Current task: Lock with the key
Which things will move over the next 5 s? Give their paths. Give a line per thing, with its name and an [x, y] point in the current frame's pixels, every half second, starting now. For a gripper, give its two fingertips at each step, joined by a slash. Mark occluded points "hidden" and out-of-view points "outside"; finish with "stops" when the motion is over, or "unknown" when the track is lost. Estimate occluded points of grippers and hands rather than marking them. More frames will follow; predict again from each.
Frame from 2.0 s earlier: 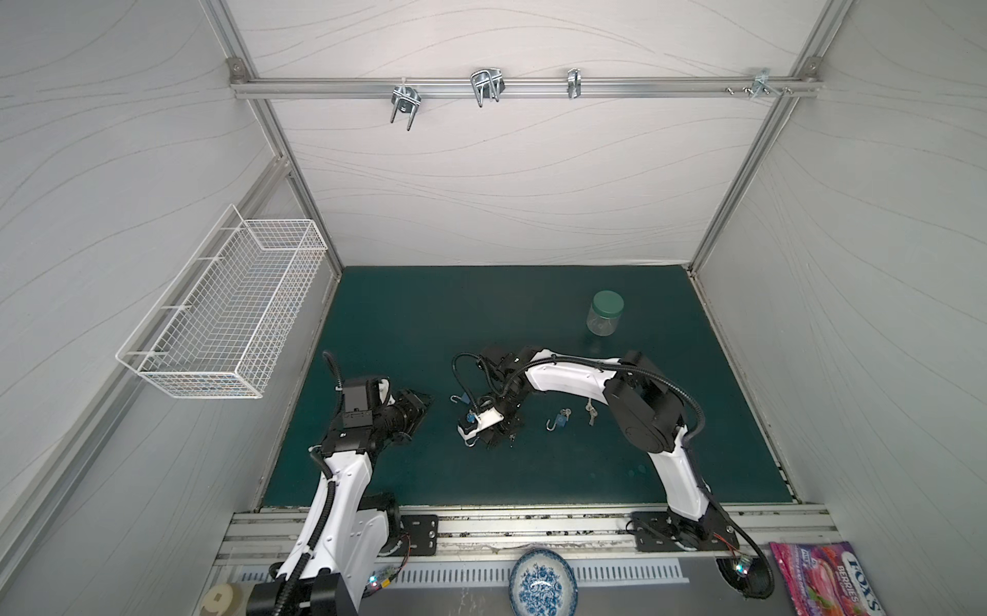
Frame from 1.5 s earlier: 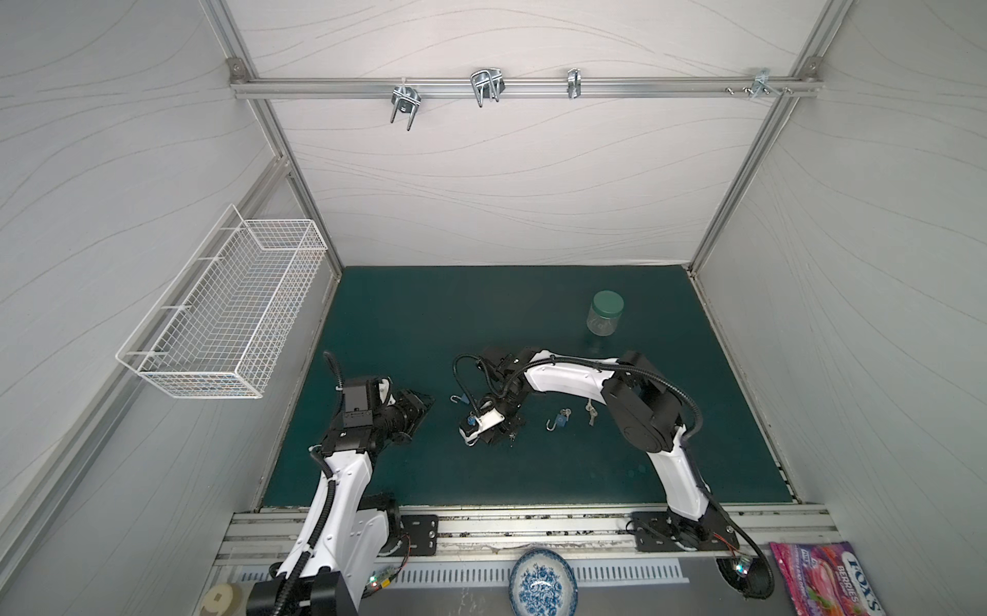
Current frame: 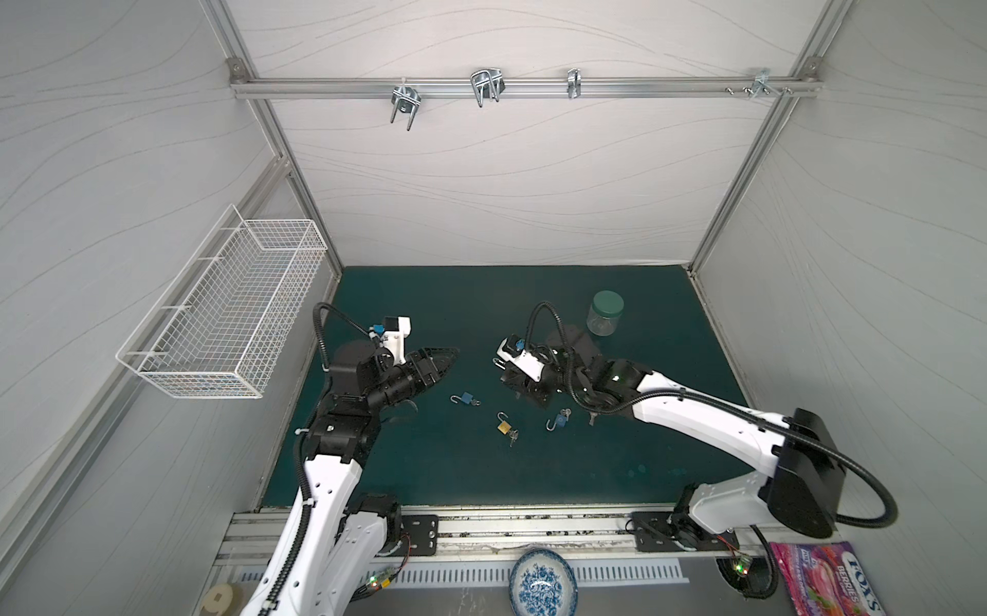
black padlock: hidden [560, 351] [551, 368] [548, 373] [548, 371] [545, 367] [541, 356] [541, 345] [540, 340] stops
silver keys on ring: hidden hidden [555, 388] [550, 392] [552, 389] [556, 384] [555, 375] [554, 365] stops
left gripper: [458, 351]/[455, 357] [495, 340]/[492, 346] [529, 346]/[527, 351] [543, 349]/[541, 354] [539, 348]/[538, 353] [538, 346]/[537, 351] [536, 338]/[535, 343] [534, 326]/[532, 333] stops
right gripper: [510, 388]/[515, 396] [554, 356]/[555, 362] [547, 365]/[547, 373] [545, 368]/[545, 377] [547, 366]/[547, 376] [550, 358]/[548, 374] [559, 343]/[552, 367] [557, 336]/[548, 358] [543, 338]/[538, 352] [540, 338]/[537, 348] [538, 338]/[537, 344]

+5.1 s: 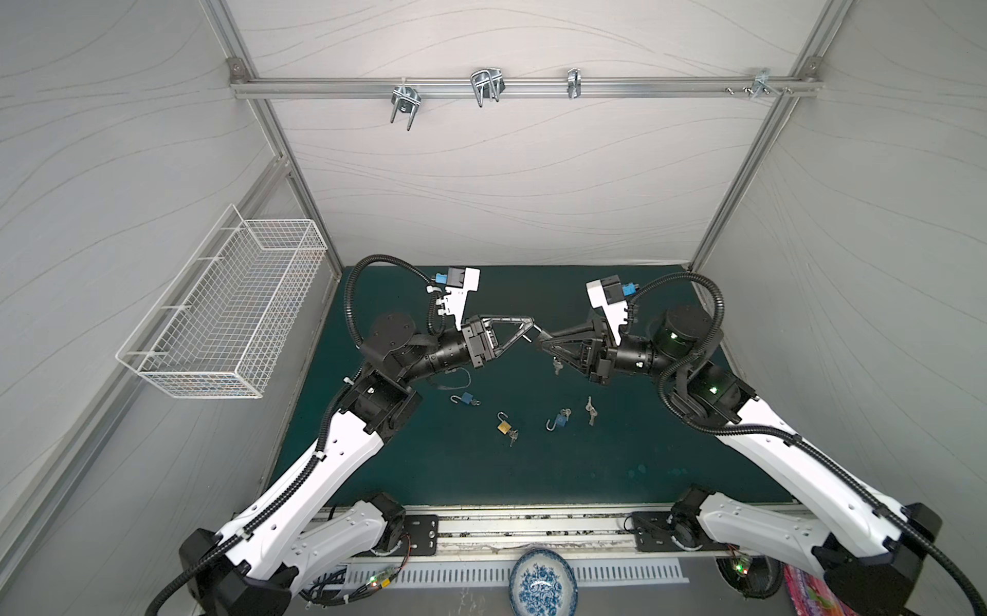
silver keys on ring: [557, 362] [555, 360] [554, 357] [553, 358] [552, 359] [550, 363] [544, 369] [539, 362] [538, 356] stops
right gripper: [538, 337]/[537, 343] [537, 334]/[535, 342] [538, 333]/[537, 340] [538, 332]/[537, 341] [538, 334]/[537, 342] [542, 334]/[539, 346] [550, 346]/[541, 371] [549, 350]/[534, 381] [543, 351]/[530, 375] [541, 352]/[532, 369] [539, 354]/[533, 363]

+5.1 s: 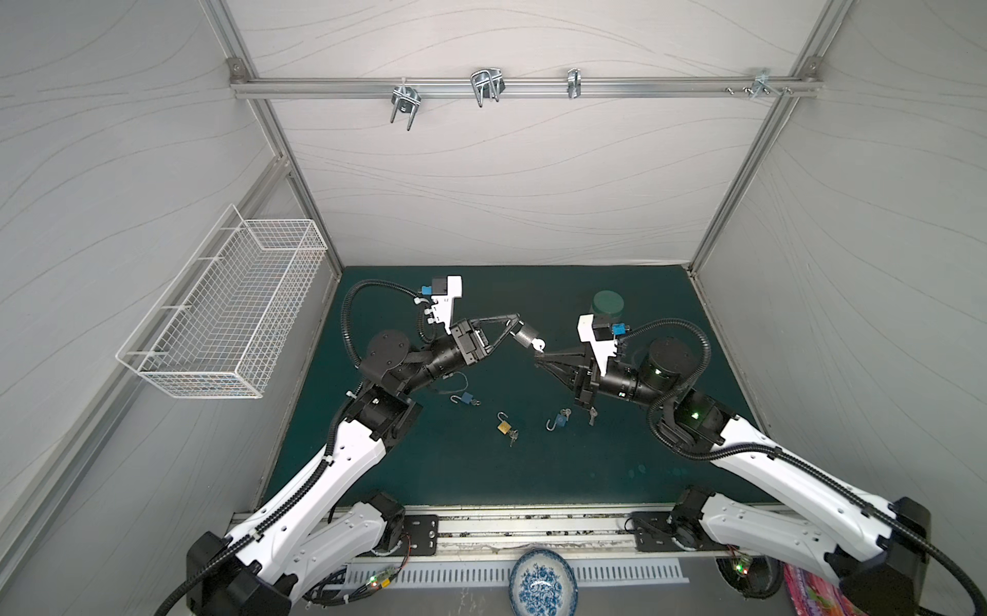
black padlock: [523, 333] [520, 331] [520, 339] [516, 347] [514, 366] [514, 386] [512, 397] [504, 397] [501, 397] [494, 396] [501, 404]
silver keys on ring: [538, 350] [541, 348] [544, 356] [561, 368] [573, 385] [575, 400] [574, 411] [569, 414] [561, 415] [550, 419] [549, 415]
blue padlock: [558, 419] [558, 419] [558, 419] [558, 419] [558, 419] [558, 419] [558, 419] [557, 420] [551, 424] [543, 432] [538, 437]
left gripper: [518, 316]/[517, 322] [515, 314]/[514, 320] [517, 322]/[515, 328] [512, 331]/[510, 337] [514, 351]/[511, 358] [517, 372]/[514, 380] [514, 383]/[511, 391] [505, 383]/[502, 391] [503, 383]/[500, 391] [496, 383]/[492, 390] [503, 392]/[500, 399]
right gripper: [538, 354]/[534, 362] [547, 353]/[544, 359] [554, 360]/[551, 367] [568, 368]/[564, 375] [575, 382]/[572, 390] [578, 396]/[578, 404] [580, 404]/[582, 413] [572, 407]/[575, 416] [561, 410]/[565, 419] [550, 415]/[554, 424] [549, 411]/[553, 420]

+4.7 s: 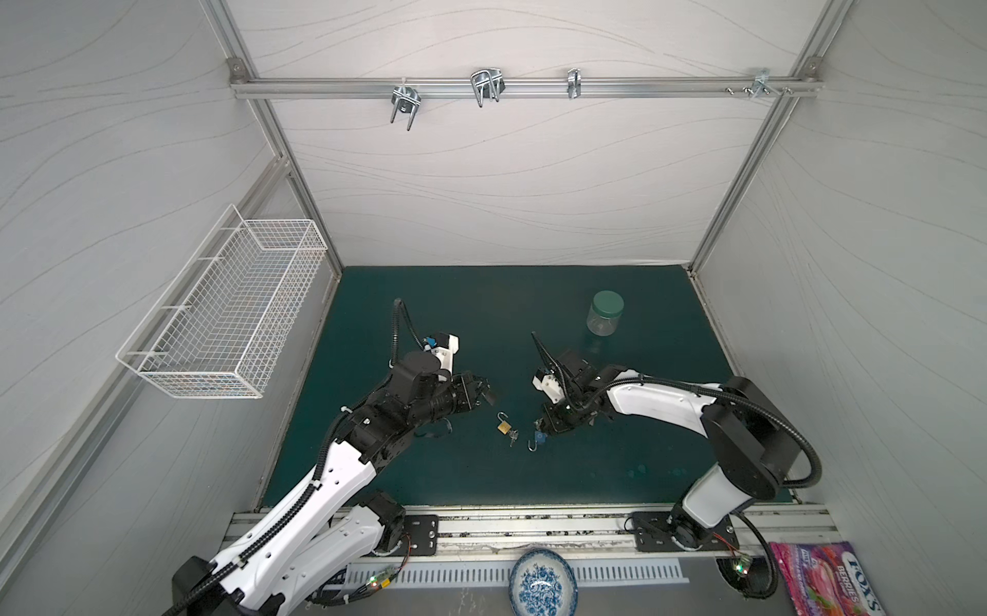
black padlock: [487, 394] [514, 413] [512, 413] [511, 412] [507, 400] [518, 385] [530, 385] [537, 385] [537, 385] [541, 386] [568, 385]
silver keys on ring: [543, 422] [555, 408] [561, 414] [561, 415] [566, 422] stops
left gripper: [489, 383]/[486, 390] [515, 399]/[512, 407] [515, 397]/[512, 405] [514, 396]/[511, 404] [509, 385]/[506, 392] [518, 373]/[515, 379] [528, 373]/[525, 379] [534, 372]/[531, 379] [534, 370]/[533, 380] [536, 372]/[534, 386] [533, 374]/[524, 391]
right gripper: [543, 419]/[547, 428] [555, 403]/[558, 413] [561, 410]/[566, 422] [560, 410]/[568, 427] [561, 404]/[574, 426] [559, 395]/[580, 420] [543, 399]/[568, 420] [534, 393]/[551, 412] [533, 385]/[540, 398] [537, 386]/[542, 394] [563, 385]/[568, 393]

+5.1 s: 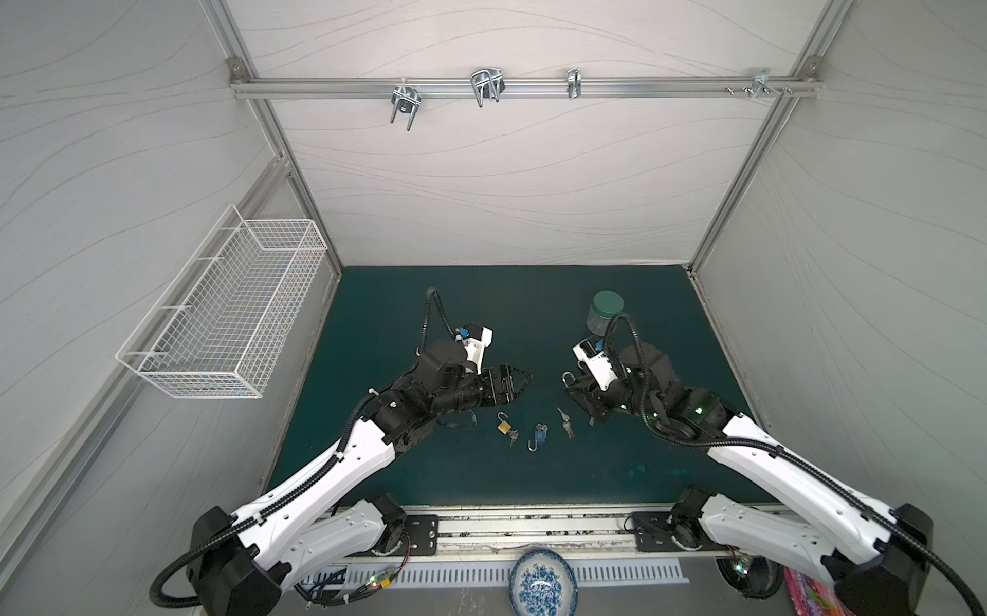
black padlock: [572, 385] [571, 382] [558, 374] [552, 373] [552, 374] [552, 374] [555, 379] hidden hidden hidden hidden
left gripper: [532, 374]/[523, 391] [498, 382]/[492, 399] [483, 382]/[478, 400] [486, 384]/[480, 401] [494, 392]/[487, 408] [512, 409]/[505, 423] [506, 408]/[498, 422] [481, 402]/[474, 413] stops
right gripper: [568, 385]/[572, 393] [566, 382]/[572, 390] [555, 374]/[563, 383] [545, 370]/[557, 384] [544, 368]/[556, 385] [544, 364]/[555, 385] [543, 405]/[566, 412] [547, 451]/[570, 447] [546, 451]/[569, 447] [546, 449]/[564, 446] [544, 444]/[555, 444]

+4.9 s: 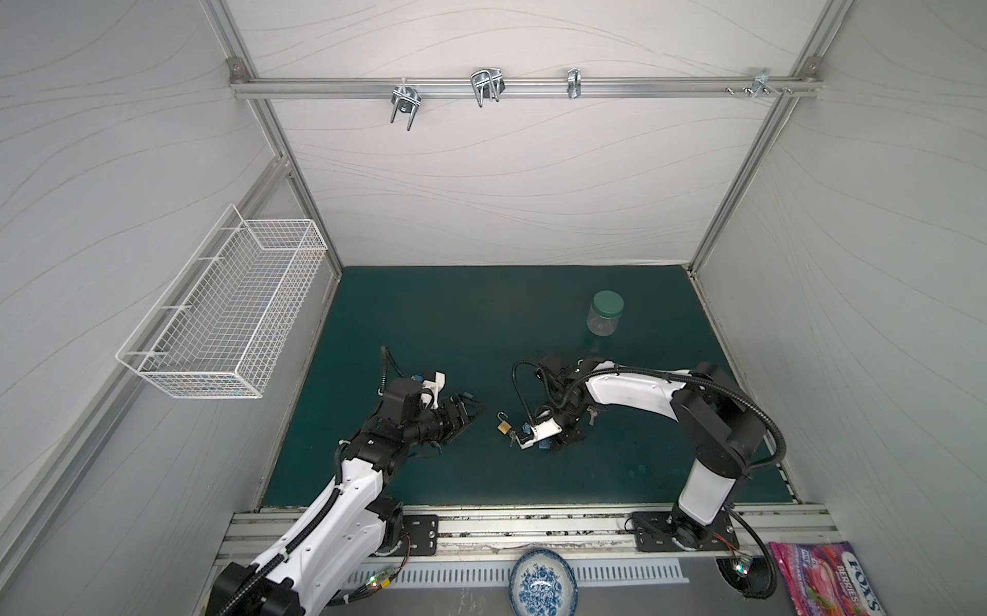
blue padlock: [543, 442] [540, 439] [533, 406] [543, 375] [556, 377] [551, 382] stops
left gripper: [480, 403]/[472, 414] [481, 405]/[473, 414] [487, 384]/[476, 399] [501, 358]/[489, 373] [540, 357]/[530, 368] [541, 362]/[533, 374] [550, 367]/[543, 379] [553, 368]/[547, 378] [551, 367]/[545, 376] [548, 367]/[542, 375] [558, 371]/[551, 380]
right gripper: [544, 445]/[557, 445] [541, 439]/[549, 442] [536, 409]/[542, 413] [545, 380]/[549, 387] [559, 382]/[562, 388] [553, 388]/[555, 394] stops

